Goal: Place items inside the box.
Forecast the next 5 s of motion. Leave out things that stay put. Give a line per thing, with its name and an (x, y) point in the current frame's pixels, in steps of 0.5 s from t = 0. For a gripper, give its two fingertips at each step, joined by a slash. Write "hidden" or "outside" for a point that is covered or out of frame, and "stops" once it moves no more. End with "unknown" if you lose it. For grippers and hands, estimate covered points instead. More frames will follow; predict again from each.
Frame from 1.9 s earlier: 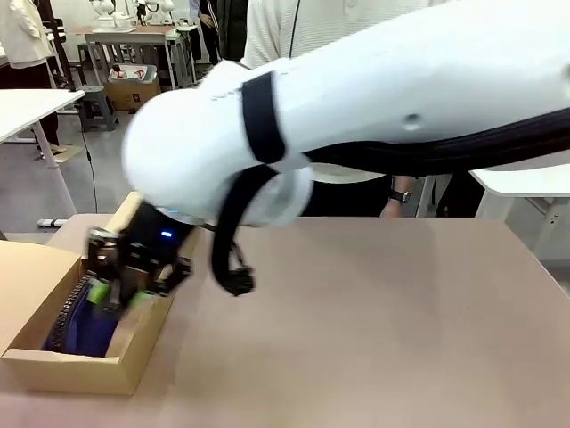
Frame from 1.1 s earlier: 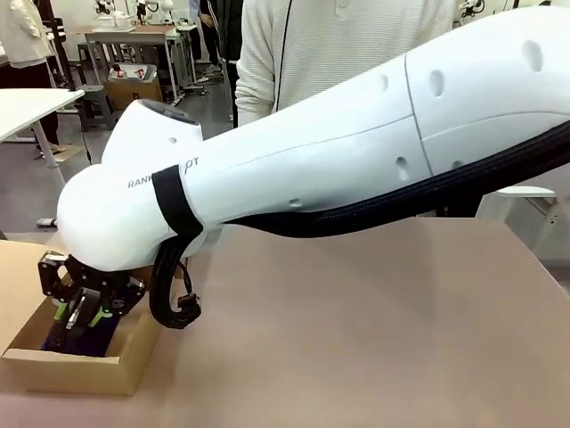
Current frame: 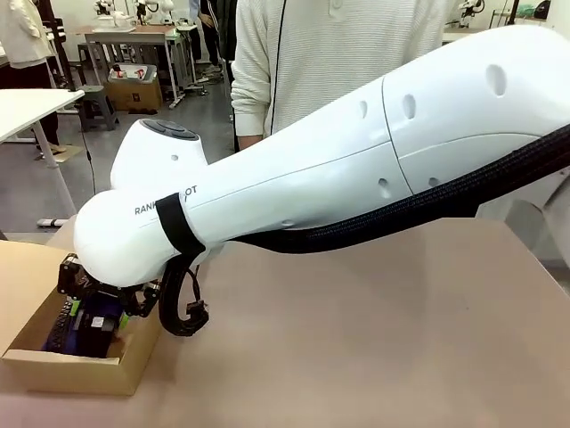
small black stapler: (97, 326) (125, 339) stops
robot's right gripper: (118, 326)/(78, 313) (125, 320)/(71, 301) (126, 313)/(73, 289) (183, 312)/(125, 281) (291, 313)/(244, 273) (330, 265)/(297, 211) (528, 264)/(538, 187) outside outside stops

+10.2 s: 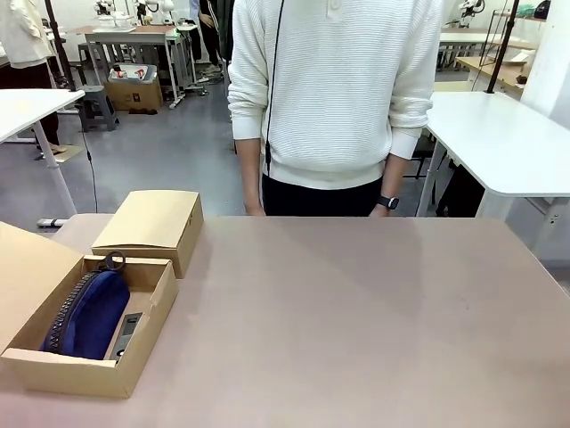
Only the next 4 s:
cardboard box with hinged lid: (77, 314) (76, 305) (76, 297) (82, 304) (89, 317) stops
robot's left gripper: outside outside outside (3, 261)/(48, 221) (52, 292)/(93, 254) (103, 317)/(127, 278) (106, 321)/(129, 281) (39, 277)/(70, 247) outside/(21, 267)

